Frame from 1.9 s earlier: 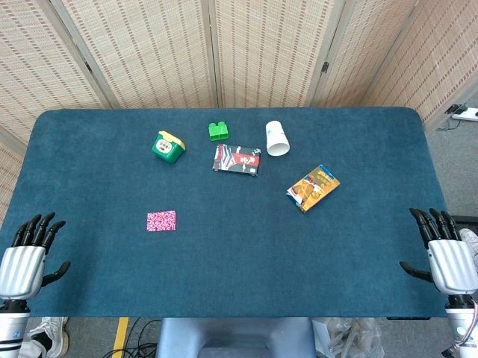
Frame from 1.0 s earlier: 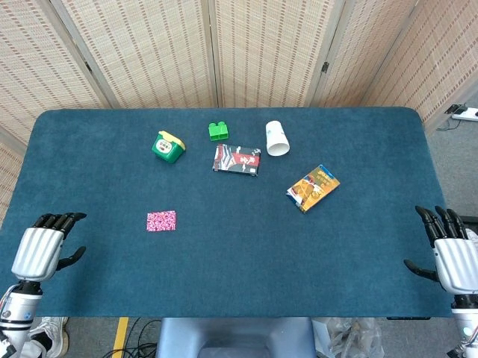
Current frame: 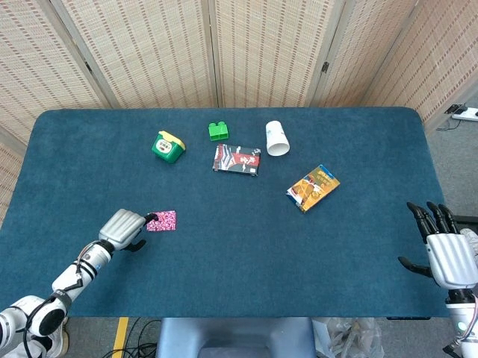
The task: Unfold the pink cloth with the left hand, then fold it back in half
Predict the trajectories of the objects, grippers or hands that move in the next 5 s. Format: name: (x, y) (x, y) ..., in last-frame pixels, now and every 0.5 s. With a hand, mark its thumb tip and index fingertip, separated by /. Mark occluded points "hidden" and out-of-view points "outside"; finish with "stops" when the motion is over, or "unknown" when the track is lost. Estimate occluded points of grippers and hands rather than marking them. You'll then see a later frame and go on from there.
pink patterned card: (161, 221) (161, 221) (161, 222) (161, 227) (161, 242) (161, 250) stops
left robot hand: (145, 241)/(158, 219) (146, 242)/(159, 217) (148, 240)/(159, 218) (149, 246)/(159, 225) (148, 259)/(158, 240) (150, 253)/(159, 235) (152, 243)/(159, 224) (147, 242)/(154, 224) (133, 244)/(140, 225) (136, 241)/(143, 221) (155, 243)/(162, 224)
right robot hand: (398, 257)/(407, 202) (400, 259)/(409, 204) (400, 259)/(409, 204) (400, 260)/(409, 205) (401, 261)/(410, 206) (402, 261)/(411, 207) (402, 261)/(412, 206) (402, 260)/(412, 206) (401, 260)/(411, 206) (401, 260)/(411, 205) (406, 261)/(417, 207)

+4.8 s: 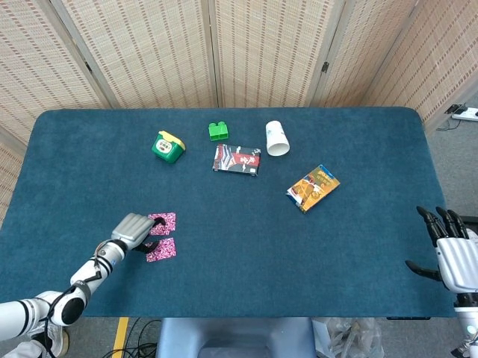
pink patterned card: (155, 226) (152, 227) (150, 227) (149, 228) (148, 228) (138, 231) (133, 233) stops
left robot hand: (158, 242)/(165, 224) (149, 244)/(157, 225) (143, 243)/(150, 224) (139, 242)/(145, 223) (157, 245)/(164, 227) (144, 246)/(151, 228) (136, 248)/(142, 228) (147, 238)/(154, 217) (156, 233)/(163, 209) stops
right robot hand: (406, 261)/(417, 207) (405, 261)/(416, 207) (404, 261)/(416, 207) (404, 261)/(416, 207) (408, 263)/(420, 209) (406, 263)/(417, 208) (405, 263)/(415, 208) (407, 264)/(418, 209) (410, 265)/(424, 210) (412, 266)/(426, 211) (414, 266)/(428, 212)

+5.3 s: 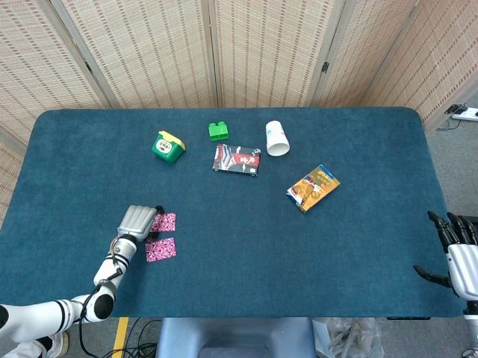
pink patterned card: (161, 222) (164, 222) (157, 225) (153, 234) (158, 245) (161, 249) stops
left robot hand: (158, 233)/(164, 213) (160, 232)/(165, 214) (153, 236)/(158, 217) (147, 246)/(153, 225) (154, 257)/(159, 234) (157, 260)/(161, 238) (147, 247)/(151, 223) (133, 245)/(137, 222) (131, 245)/(135, 223) (133, 245)/(136, 224) (135, 244)/(137, 223)

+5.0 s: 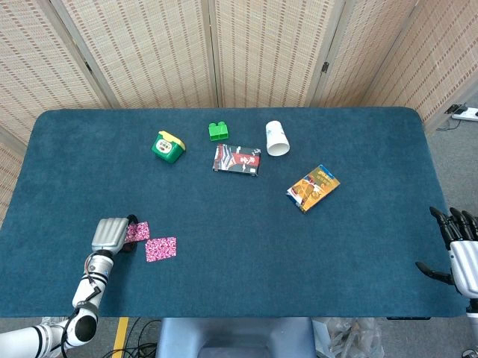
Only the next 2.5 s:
pink patterned card: (135, 232) (149, 235) (158, 243) (161, 249) stops
left robot hand: (135, 244)/(137, 223) (147, 246)/(151, 225) (155, 254)/(159, 232) (158, 260)/(163, 236) (145, 238)/(146, 207) (99, 227)/(96, 198)

